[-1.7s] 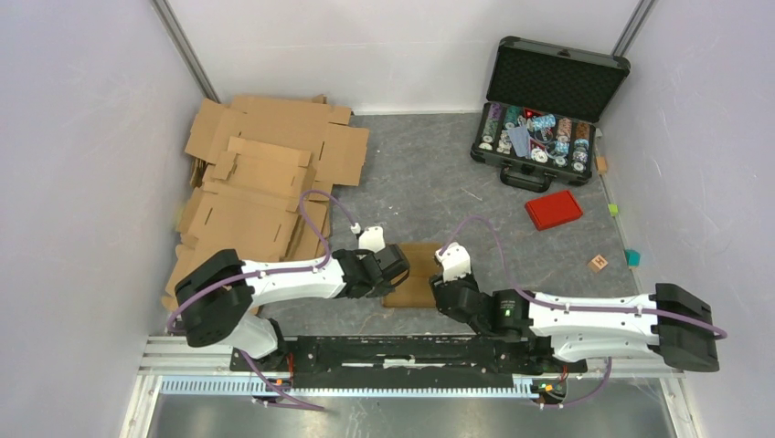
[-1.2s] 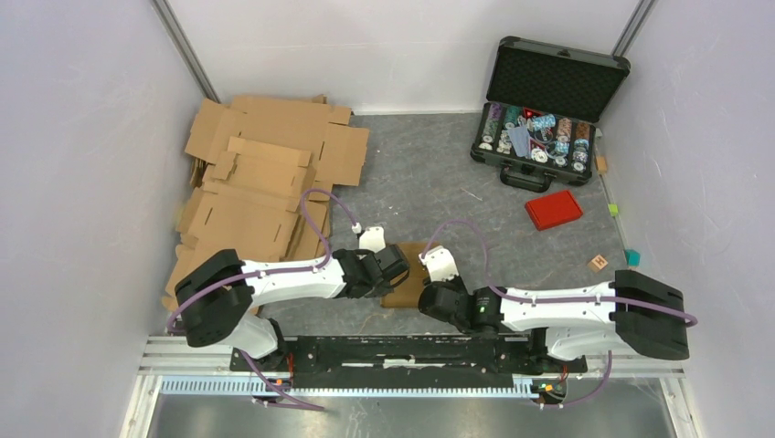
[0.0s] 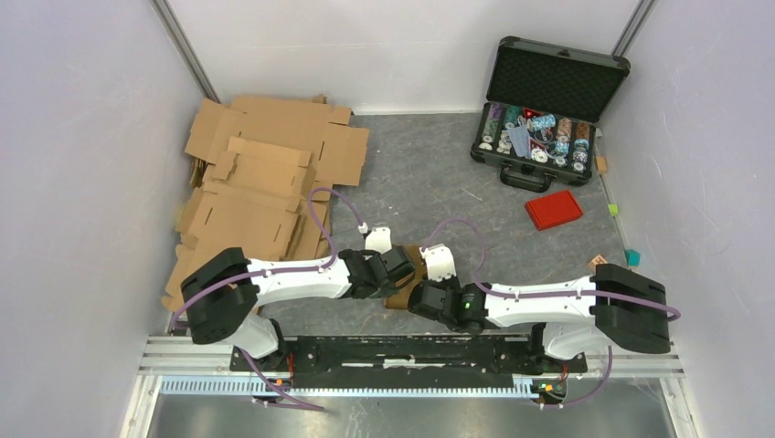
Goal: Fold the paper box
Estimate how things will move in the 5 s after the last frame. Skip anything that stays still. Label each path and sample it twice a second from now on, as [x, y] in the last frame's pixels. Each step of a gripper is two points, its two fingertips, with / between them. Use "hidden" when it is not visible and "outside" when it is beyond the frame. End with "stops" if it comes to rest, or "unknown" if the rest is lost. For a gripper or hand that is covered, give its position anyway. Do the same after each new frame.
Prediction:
robot's left gripper: [386, 286]/[386, 286] [386, 288]/[386, 288] [388, 286]/[388, 286] [399, 281]/[399, 281] [388, 281]/[388, 281] [387, 273]/[393, 274] [364, 260]/[386, 264] [376, 248]/[394, 254] [382, 253]/[396, 259] [388, 255]/[393, 257] [390, 256]/[390, 256]
robot's right gripper: [436, 294]/[442, 292] [438, 292]/[438, 292] [438, 293]/[442, 292] [447, 296]/[458, 292] [442, 281]/[474, 272] [447, 270]/[479, 260] [445, 269]/[474, 256] [437, 264]/[460, 251] [440, 265]/[454, 256] [444, 264]/[449, 260] [445, 262]/[445, 262]

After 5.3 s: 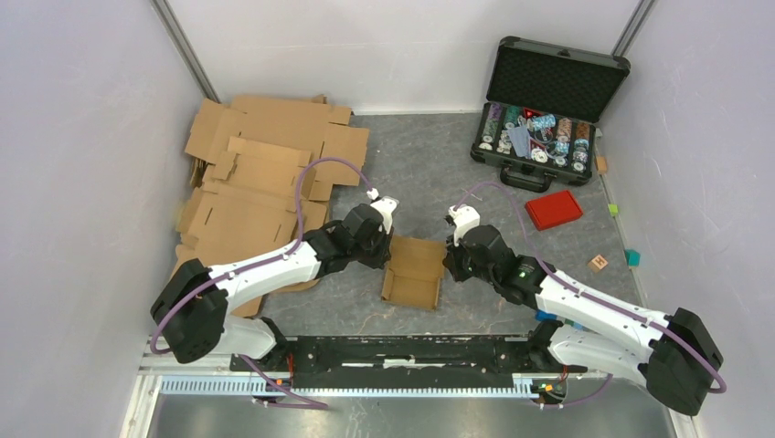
small brown cardboard box: [414, 272] [412, 265] [409, 248] [411, 235] [412, 234] [412, 237] [411, 238] [410, 240] [409, 242] stops
robot's left gripper: [390, 257]/[390, 257] [387, 252]/[387, 252] [384, 234]/[384, 234] [385, 222]/[385, 222] [386, 224]/[386, 224] [388, 228]/[388, 228] [387, 229]/[387, 229] [384, 232]/[384, 232] [382, 238]/[382, 238] stops
robot's right gripper: [443, 261]/[443, 261] [439, 253]/[439, 253] [437, 234]/[437, 234] [435, 220]/[435, 220] [435, 220]/[435, 220] [436, 226]/[436, 226] [434, 226]/[434, 226] [430, 232]/[430, 232] [431, 241]/[431, 241] [431, 248]/[438, 246] [422, 221]/[443, 216]

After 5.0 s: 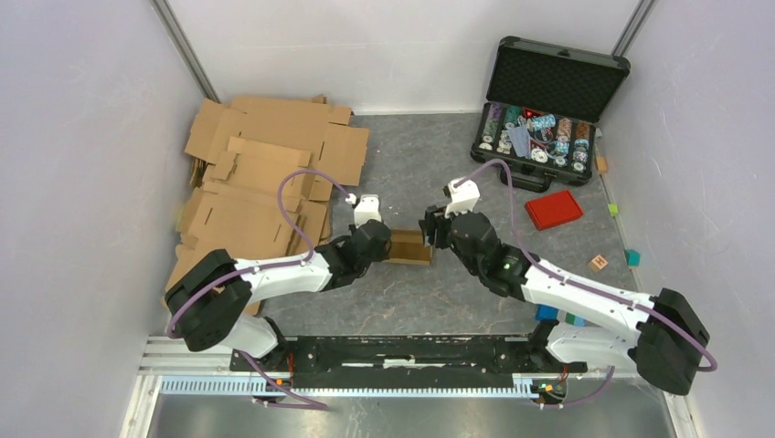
robot's left gripper: [382, 240]/[382, 240] [382, 243]/[382, 243] [378, 256]/[378, 256] [376, 264]/[377, 264] [375, 252]/[378, 253] [398, 232]/[400, 232] [404, 242]/[404, 242] [401, 239]/[402, 239] [396, 245]/[397, 245] stops
robot's right gripper: [421, 219]/[442, 214] [405, 233]/[418, 227] [404, 244]/[414, 239] [408, 251]/[417, 246] [410, 255]/[418, 251] [423, 247]/[427, 245] [426, 250]/[427, 249] [428, 242]/[435, 239] [414, 244]/[437, 231] [411, 253]/[434, 235] [412, 256]/[434, 238]

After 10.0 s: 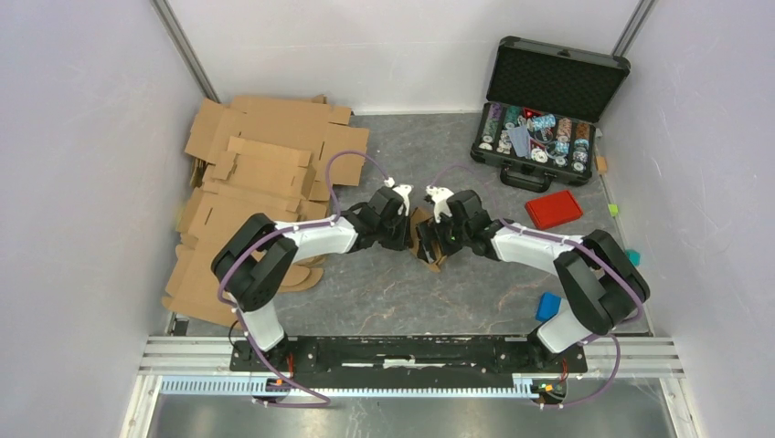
small brown cardboard box: [429, 240] [426, 235] [424, 230] [421, 225] [426, 222] [430, 221] [429, 224] [423, 237] [417, 265] [423, 273] hidden
robot's left gripper: [411, 245]/[411, 245] [413, 244]/[413, 244] [386, 231]/[398, 234] [359, 221]/[384, 236] [396, 222]/[409, 255] [431, 215]/[435, 241] [438, 223]/[438, 233] [433, 235]/[433, 238] [419, 263]/[420, 268] [424, 275]/[425, 282] [397, 288]/[398, 294]
robot's right gripper: [419, 254]/[442, 242] [432, 244]/[438, 242] [434, 240]/[438, 239] [432, 234]/[435, 234] [437, 229]/[439, 232] [438, 230]/[440, 234] [439, 232]/[440, 237] [440, 223]/[446, 239] [456, 209]/[472, 213] [453, 257]/[465, 237] [466, 241]/[480, 213]

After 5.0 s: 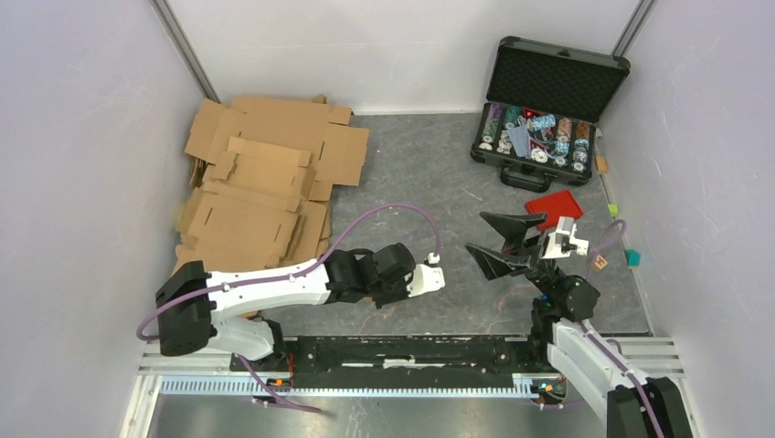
small brown cardboard box: hidden hidden hidden [385, 284] [390, 290] [396, 285] [402, 280] [402, 268] [401, 254] stops
robot's left gripper: [396, 287]/[397, 293] [385, 271]/[387, 278] [385, 273]/[388, 280] [387, 285]/[388, 292] [394, 292]/[395, 301] [395, 289]/[396, 303] [377, 248]/[393, 280] [334, 231]/[365, 236] [353, 235]/[377, 234] [367, 235]/[387, 235] [375, 234]/[389, 236]
robot's right gripper: [466, 242]/[480, 213] [438, 264]/[453, 229] [415, 303]/[421, 267] [414, 294]/[421, 259] [408, 298]/[408, 275] [407, 297]/[406, 288] [411, 284]/[412, 275] [420, 257]/[424, 250] [416, 258]/[420, 252] stops

